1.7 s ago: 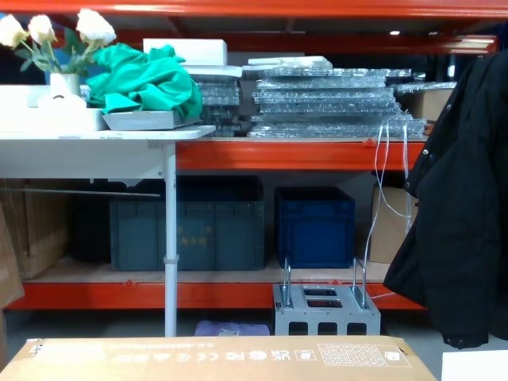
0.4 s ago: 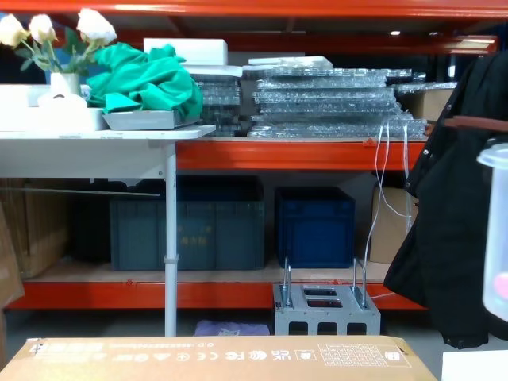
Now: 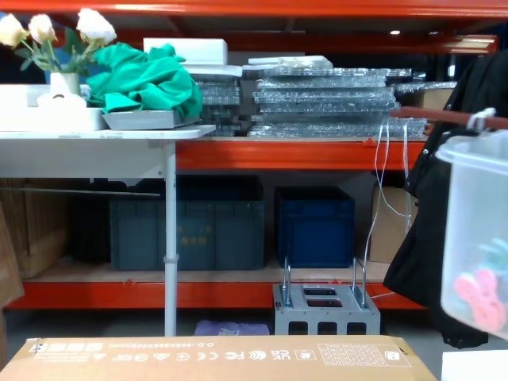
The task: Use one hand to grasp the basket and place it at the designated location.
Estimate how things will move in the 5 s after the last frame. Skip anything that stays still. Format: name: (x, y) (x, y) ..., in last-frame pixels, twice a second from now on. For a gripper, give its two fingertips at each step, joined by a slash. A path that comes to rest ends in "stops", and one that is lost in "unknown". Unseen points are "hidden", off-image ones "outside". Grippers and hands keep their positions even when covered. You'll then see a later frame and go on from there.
clear plastic basket with brown handle: (479, 232) (454, 251) (430, 269) (414, 295) (387, 315) (360, 332) (347, 351) (343, 363) (346, 370) (355, 371) (356, 371)
black robot gripper: outside outside outside (486, 247)/(505, 256) (462, 299)/(485, 315) (427, 349)/(449, 370) (412, 379)/(439, 379) (410, 379)/(451, 379) (411, 379)/(457, 379) (392, 379)/(464, 379) (396, 299)/(450, 351)

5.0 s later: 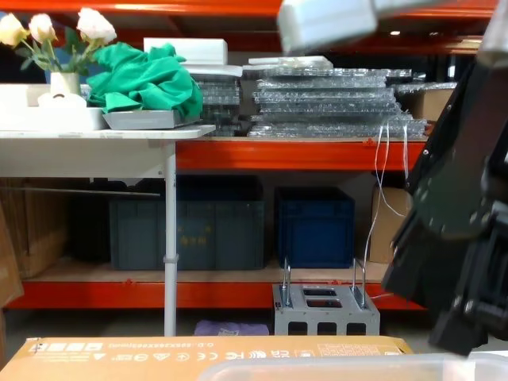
clear plastic basket with brown handle: (356, 371) (356, 371) (356, 371) (356, 371) (356, 371) (356, 371) (356, 371) (356, 370) (357, 360) (357, 343) (368, 323)
black robot gripper: (397, 294)/(449, 349) (407, 223)/(462, 264) (403, 222)/(452, 260) (383, 276)/(424, 330) (385, 334)/(440, 358) (386, 379)/(449, 379) (385, 379)/(436, 379) (389, 379)/(433, 379) (400, 379)/(425, 379) (398, 371)/(405, 375) (409, 330)/(410, 336)

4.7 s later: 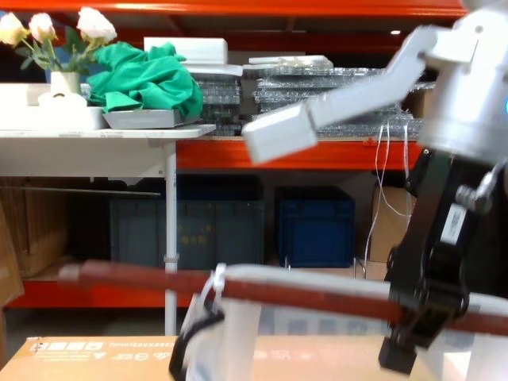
clear plastic basket with brown handle: (357, 335) (375, 314) (393, 292) (413, 262) (445, 225) (475, 209) hidden hidden hidden hidden hidden
black robot gripper: (394, 365)/(395, 371) (418, 306)/(420, 312) (446, 251)/(448, 255) (484, 207)/(487, 211) outside outside outside outside outside outside outside

